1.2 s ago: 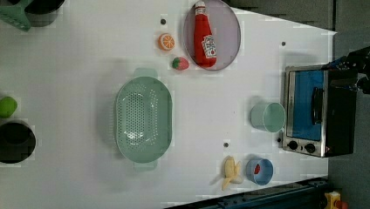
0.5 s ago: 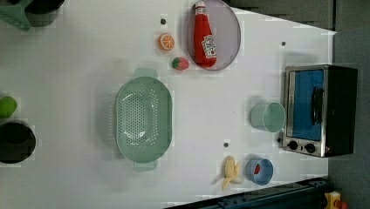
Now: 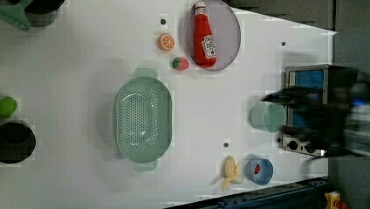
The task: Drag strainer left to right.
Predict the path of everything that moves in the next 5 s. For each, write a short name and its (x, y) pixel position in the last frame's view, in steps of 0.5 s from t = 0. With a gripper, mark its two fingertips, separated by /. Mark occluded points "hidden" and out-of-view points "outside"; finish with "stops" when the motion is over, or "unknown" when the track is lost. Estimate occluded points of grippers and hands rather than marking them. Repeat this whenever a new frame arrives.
green oval strainer: (143, 120) (143, 120) (144, 119) (146, 119) (148, 119) (150, 118) (166, 117) (188, 114) (206, 110) (219, 108) (225, 110)
black robot gripper: (261, 100)/(279, 130) (198, 111)/(213, 143) (159, 114)/(169, 146) (155, 106)/(160, 134) (152, 104)/(156, 131) (151, 105)/(155, 133) (168, 102)/(171, 129) (192, 98)/(194, 124) (211, 94)/(212, 119) (225, 91)/(227, 115) (231, 89)/(237, 112)

